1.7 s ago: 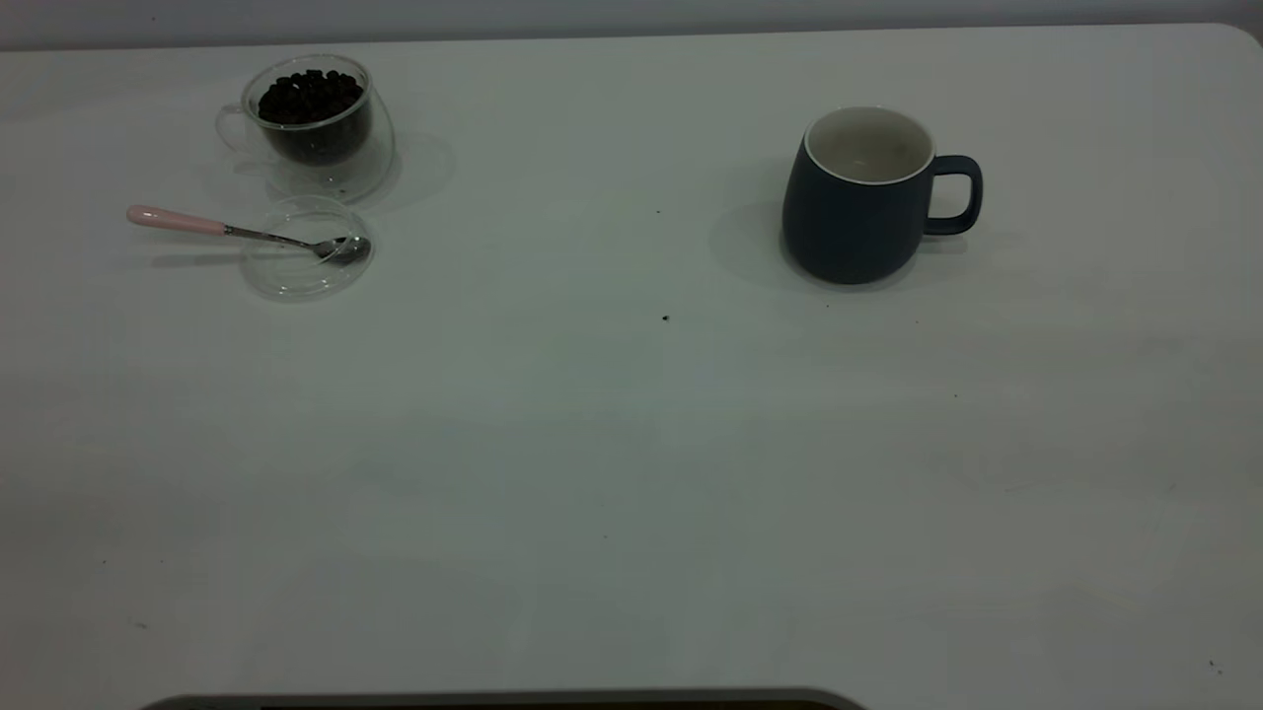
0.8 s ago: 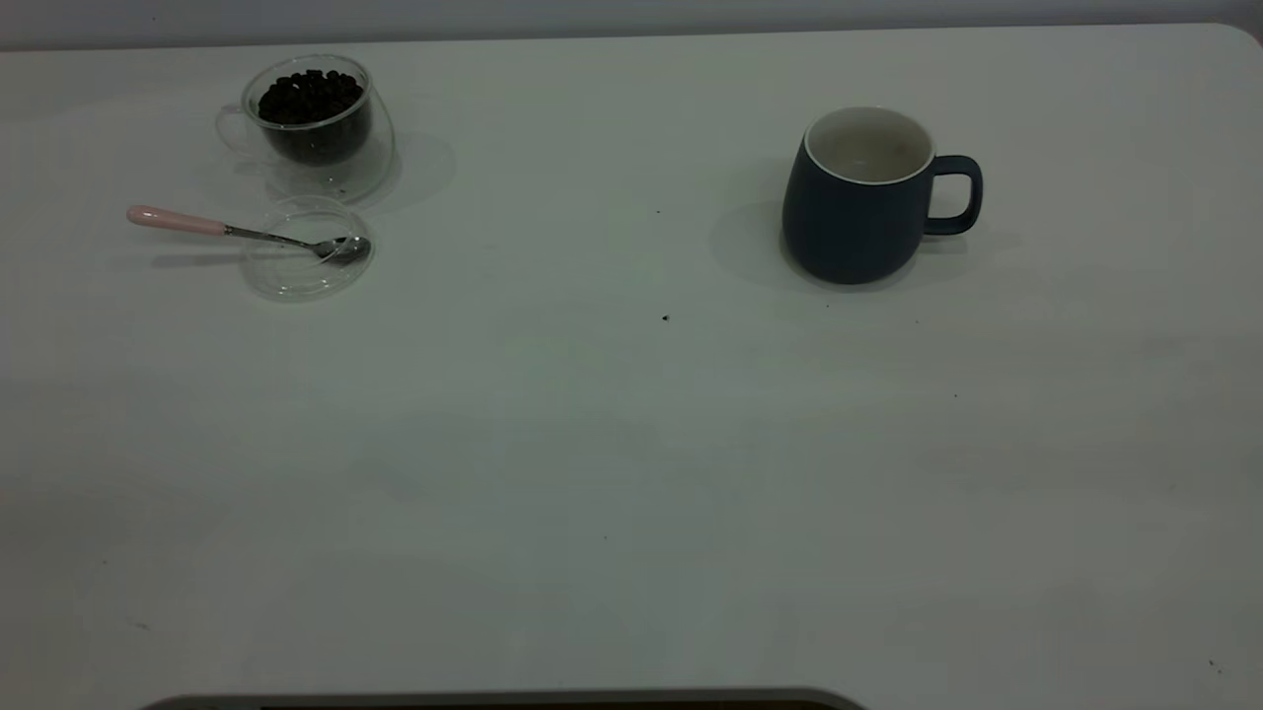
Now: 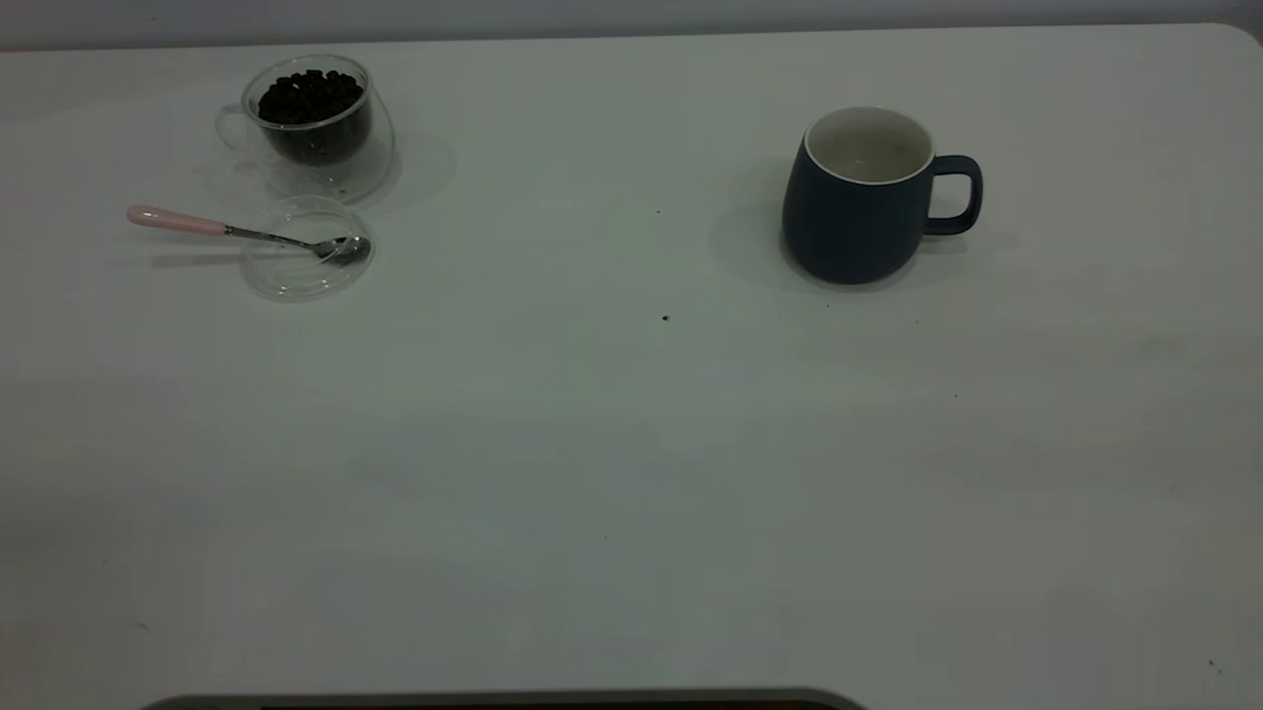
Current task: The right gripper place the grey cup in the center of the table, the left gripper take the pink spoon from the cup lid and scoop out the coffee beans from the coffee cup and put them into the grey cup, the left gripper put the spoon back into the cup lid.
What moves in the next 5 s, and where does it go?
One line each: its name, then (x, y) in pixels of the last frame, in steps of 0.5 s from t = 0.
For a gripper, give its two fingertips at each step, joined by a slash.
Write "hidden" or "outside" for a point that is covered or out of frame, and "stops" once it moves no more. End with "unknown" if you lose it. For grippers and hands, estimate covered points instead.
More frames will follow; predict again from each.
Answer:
dark grey mug: (872, 195) (872, 195) (872, 195) (872, 195) (841, 191) (773, 196) (689, 202) (641, 193) stops
robot's right gripper: outside outside outside (1056, 181)/(1095, 126) (967, 198)/(980, 133) (837, 216)/(846, 154) (698, 199)/(721, 142) (695, 96)/(728, 43) outside outside outside

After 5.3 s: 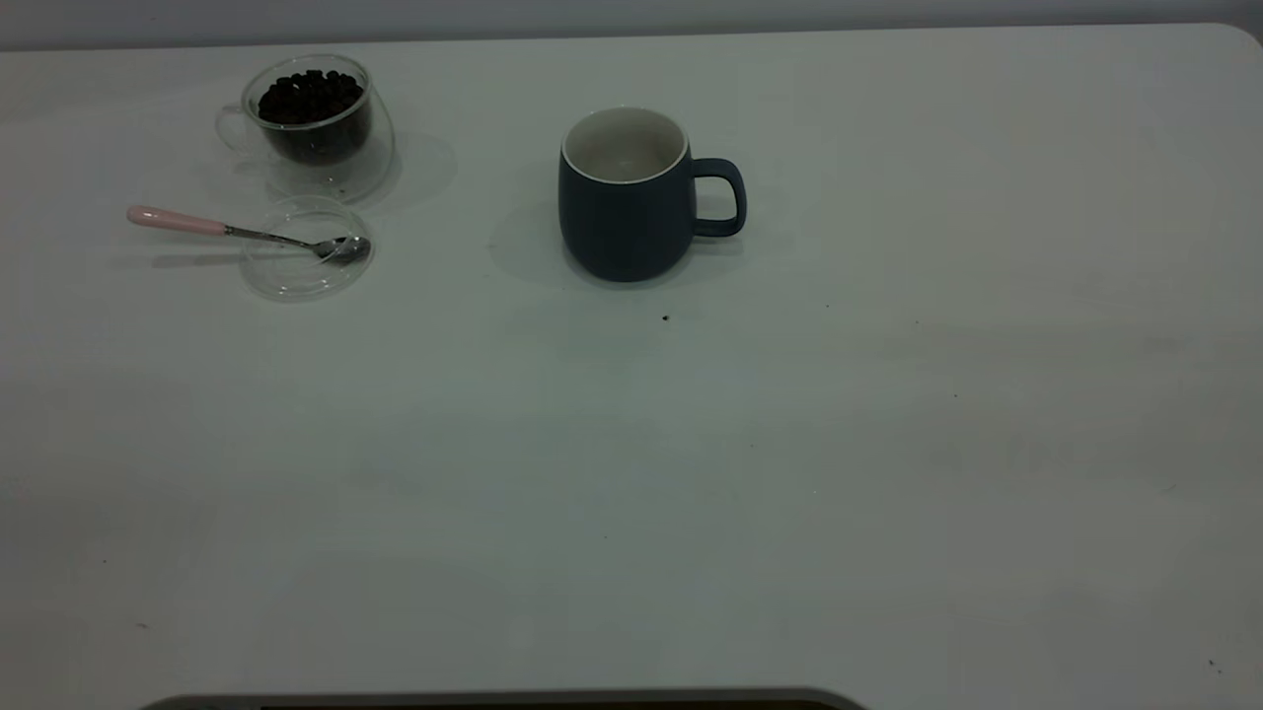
robot's left gripper: outside outside outside outside outside outside outside outside/(21, 186) (7, 202)/(49, 159) (112, 215)/(150, 183) (138, 225)/(174, 194)

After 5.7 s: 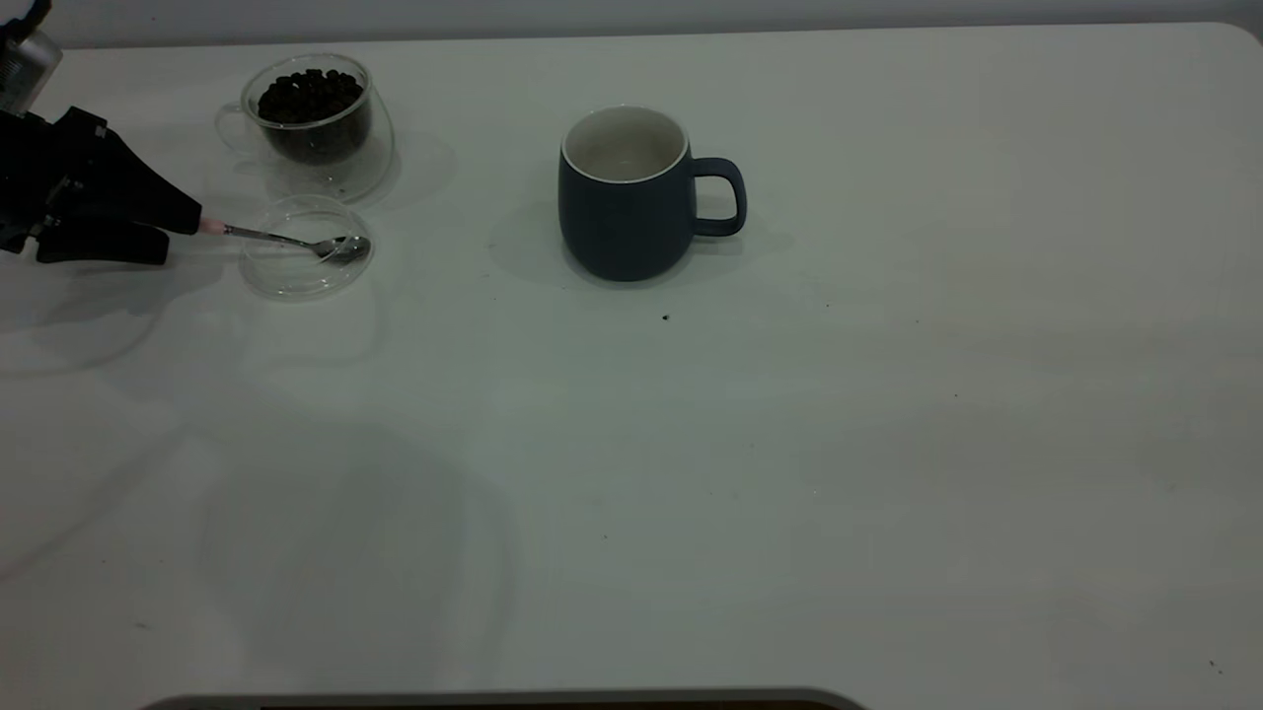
pink-handled spoon: (251, 235) (251, 235) (257, 221) (267, 209) (245, 150) (203, 40) (208, 39) (226, 91) (229, 93) (231, 95) (243, 101)
clear glass cup lid: (306, 248) (306, 248) (319, 247) (332, 244) stops
robot's left gripper: (165, 243)/(198, 215) (169, 240)/(196, 217) (175, 225)/(193, 210) (196, 201)/(202, 193) (159, 182)/(163, 175) outside (136, 52)/(139, 41) (151, 88)/(155, 77) (152, 88)/(156, 75) (153, 91)/(157, 78) (170, 104)/(173, 90)

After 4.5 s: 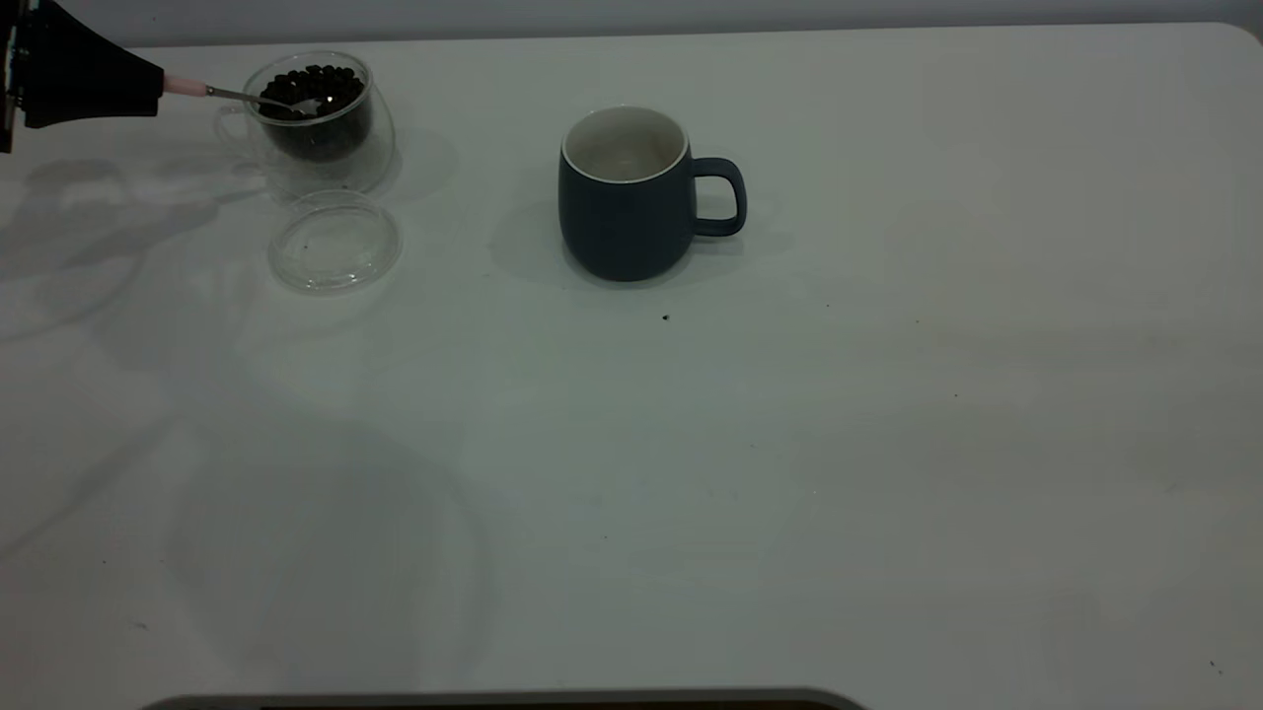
pink-handled spoon: (231, 95) (242, 100) (223, 94) (205, 80) (230, 68) (287, 68) (352, 68) (402, 57) (439, 57) (495, 68) (528, 113)
robot's left gripper: (153, 91)/(157, 78) (170, 103)/(173, 90) (130, 103)/(132, 88) (126, 80)/(126, 65) (141, 76)/(142, 61) (210, 74)/(212, 58) (293, 75)/(295, 60) (343, 58)/(345, 42) (372, 58)/(374, 42) (439, 68)/(443, 52) (472, 116)/(477, 103)

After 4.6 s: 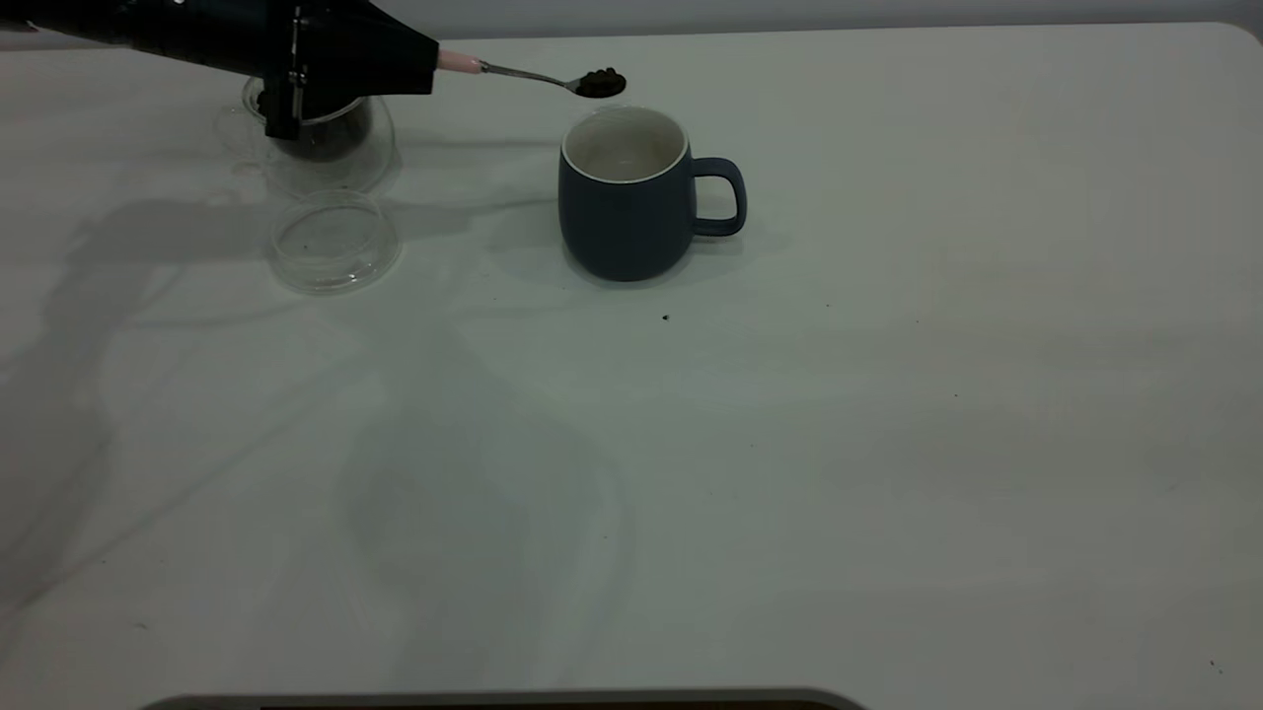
pink-handled spoon: (507, 71) (534, 124) (544, 92) (551, 69) hidden (253, 77) (261, 153) (227, 173) (204, 194) (240, 220) (259, 222)
clear glass cup lid: (334, 243) (334, 243) (334, 243) (334, 243) (334, 243) (324, 243) (298, 244) (292, 246) (292, 247) (303, 243) (313, 242)
robot's left gripper: (448, 70)/(452, 54) (472, 119)/(477, 106) (474, 112)/(476, 109) (486, 52)/(488, 55) outside (181, 106)/(186, 100) (193, 177)/(198, 170) (137, 142)/(141, 132) (115, 175)/(120, 167) (160, 222)/(164, 213) (178, 223)/(183, 213)

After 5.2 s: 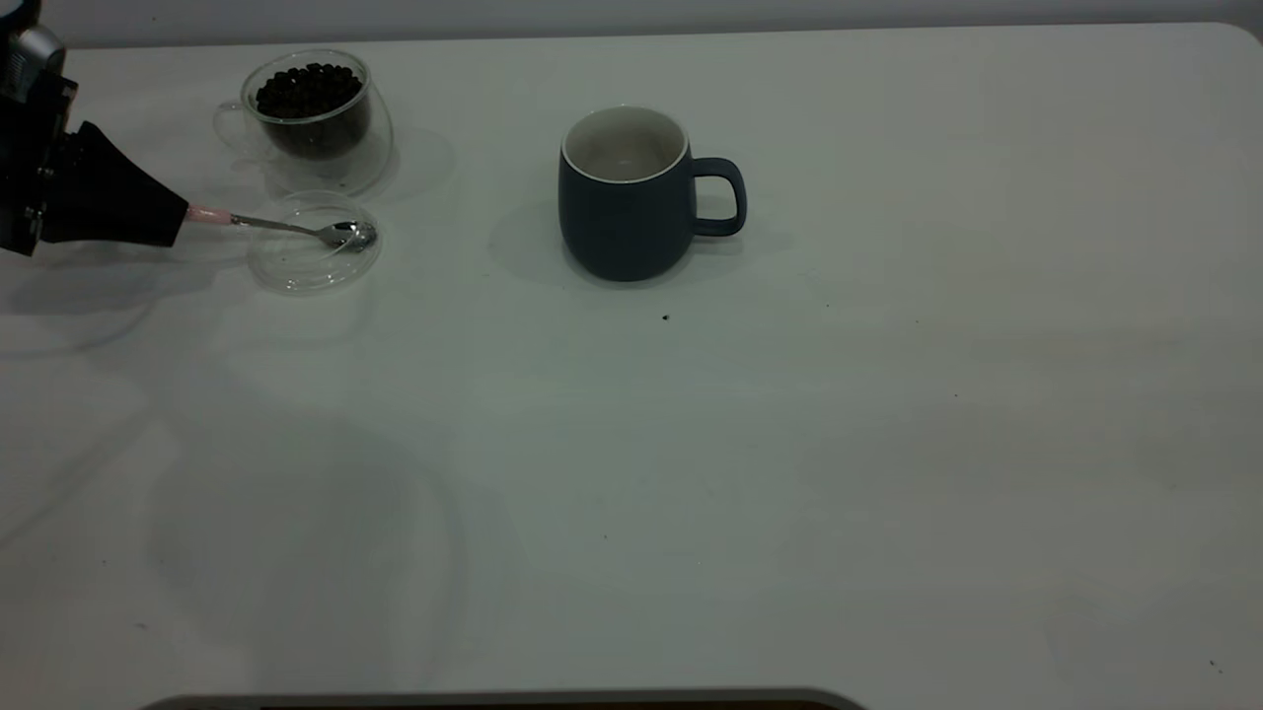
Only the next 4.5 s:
robot's left gripper: (176, 230)/(183, 215) (167, 249)/(189, 203) (50, 236)/(78, 183) outside outside outside outside outside outside outside

